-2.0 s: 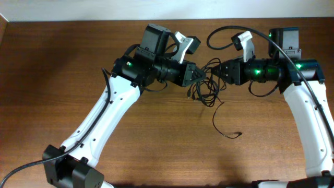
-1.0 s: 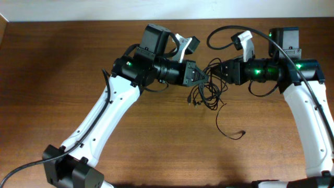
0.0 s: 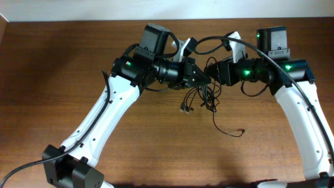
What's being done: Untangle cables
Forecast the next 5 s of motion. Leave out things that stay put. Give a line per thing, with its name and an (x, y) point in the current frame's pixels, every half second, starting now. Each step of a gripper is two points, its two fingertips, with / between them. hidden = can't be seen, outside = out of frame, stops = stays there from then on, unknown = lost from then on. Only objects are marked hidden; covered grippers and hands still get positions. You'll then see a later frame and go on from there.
tangled black cables: (208, 96) (208, 93) (208, 90) (207, 88) (207, 83) (209, 83) (194, 88) (175, 98) (177, 98) (177, 98) (172, 98)
robot's left gripper: (210, 81)/(210, 81) (209, 81)/(209, 81) (207, 81)/(207, 81) (182, 77)/(192, 76) (179, 76)/(194, 76) (197, 86)/(208, 83) (182, 87)/(193, 86) (153, 95)/(168, 95) (149, 86)/(163, 85) (160, 101)/(175, 101) (156, 107)/(156, 107)
robot's right gripper: (205, 71)/(212, 68) (198, 73)/(204, 70) (202, 72)/(202, 72) (208, 75)/(208, 75) (208, 73)/(208, 73) (209, 70)/(209, 70) (205, 69)/(205, 69) (225, 61)/(225, 61) (229, 73)/(233, 75) (213, 95)/(224, 96) (215, 109)/(221, 110)

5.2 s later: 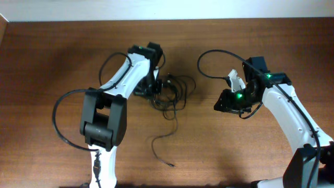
tangled black cables: (170, 98) (169, 94) (170, 95) (170, 95) (172, 94) (172, 94) (174, 94) (175, 95) (176, 95) (181, 97) (186, 101)
robot's left gripper: (150, 99)/(150, 99) (156, 90)/(161, 91) (169, 104)/(169, 104) (166, 99)/(175, 100) (171, 99)/(177, 99) (175, 100)/(175, 100) (177, 98)/(179, 98) (174, 98)/(183, 97) (178, 99)/(178, 99) (184, 94)/(184, 94) (188, 93)/(188, 93)
robot's right gripper: (215, 108)/(221, 109) (214, 107)/(221, 108) (214, 106)/(221, 108) (214, 106)/(221, 107) (214, 106)/(221, 107) (214, 109)/(221, 111) (211, 108)/(217, 109) (211, 110)/(217, 111) (212, 110)/(218, 111) (209, 109)/(215, 111) (206, 105)/(206, 105)

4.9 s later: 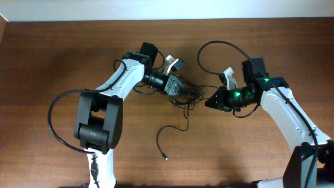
tangled black cables: (186, 100) (189, 105) (189, 106) (189, 106) (189, 106) (188, 107) (188, 107) (186, 108) (184, 109) (182, 108) (180, 107)
robot's left gripper: (188, 93)/(188, 93) (191, 105)/(191, 105) (186, 110)/(191, 111) (183, 109)/(193, 110) (185, 109)/(193, 109) (190, 111)/(195, 111) (194, 114)/(197, 113) (195, 114)/(195, 114) (191, 117)/(191, 117) (182, 115)/(182, 115) (181, 115)/(181, 115)
robot's right gripper: (206, 104)/(206, 104) (215, 105)/(215, 105) (218, 103)/(218, 103) (204, 103)/(207, 105) (200, 106)/(203, 109) (194, 106)/(197, 109) (196, 107)/(197, 108) (197, 108)/(197, 108) (203, 103)/(208, 106) (196, 111)/(200, 115) (187, 112)/(191, 116)

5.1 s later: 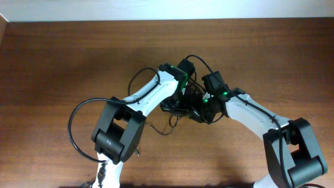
robot's left gripper: (180, 115)/(180, 115) (175, 112)/(175, 112) (180, 111)/(180, 111) (178, 114)/(178, 114) (176, 114)/(176, 114) (174, 112)/(174, 112) (168, 112)/(168, 112) (176, 113)/(176, 113) (178, 111)/(178, 111) (179, 110)/(179, 110) (169, 115)/(169, 115)
robot's right gripper: (185, 113)/(189, 116) (183, 113)/(184, 113) (182, 112)/(182, 112) (200, 95)/(200, 96) (229, 87)/(231, 92) (207, 102)/(214, 111) (182, 107)/(186, 111) (177, 106)/(183, 112) (180, 108)/(182, 112) (183, 112)/(183, 112) (190, 99)/(190, 99)

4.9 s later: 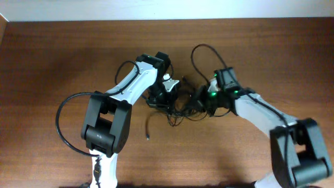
tangled black cables: (183, 106) (187, 103) (185, 112) (181, 112) (181, 112) (181, 112) (182, 112) (183, 112) (184, 113) stops
robot's left gripper: (171, 115)/(171, 115) (168, 115)/(168, 115) (150, 110)/(150, 110) (160, 112)/(160, 112) (161, 109)/(161, 109) (165, 111)/(165, 111) (167, 112)/(167, 112) (169, 112)/(169, 112) (172, 113)/(172, 113) (170, 113)/(170, 113) (169, 114)/(169, 114)
robot's right gripper: (187, 104)/(187, 104) (217, 83)/(217, 83) (242, 82)/(242, 83) (218, 100)/(221, 107) (196, 108)/(201, 112) (179, 111)/(185, 112) (171, 113)/(177, 114) (172, 113)/(172, 113) (168, 119)/(172, 120) (174, 120)/(175, 120) (188, 97)/(188, 97)

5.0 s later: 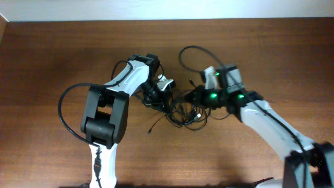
tangled black cables: (186, 111) (190, 105) (193, 104) (195, 107) (190, 104) (172, 85) (176, 69) (189, 79) (203, 90) (203, 92) (201, 92)
robot's left gripper: (169, 114)/(169, 114) (169, 114)/(169, 114) (169, 113)/(169, 113) (169, 112)/(169, 112) (169, 106)/(169, 106) (166, 62)/(166, 62) (166, 33)/(166, 33) (184, 49)/(184, 49) (211, 58)/(211, 58) (214, 62)/(214, 62) (215, 61)/(215, 61)
robot's right gripper: (185, 98)/(185, 98) (228, 83)/(228, 83) (248, 98)/(248, 98) (267, 117)/(267, 117) (260, 129)/(265, 133) (233, 111)/(243, 117) (235, 88)/(238, 90) (236, 89)/(237, 94) (228, 91)/(231, 99) (210, 86)/(213, 95) (208, 95)/(208, 95)

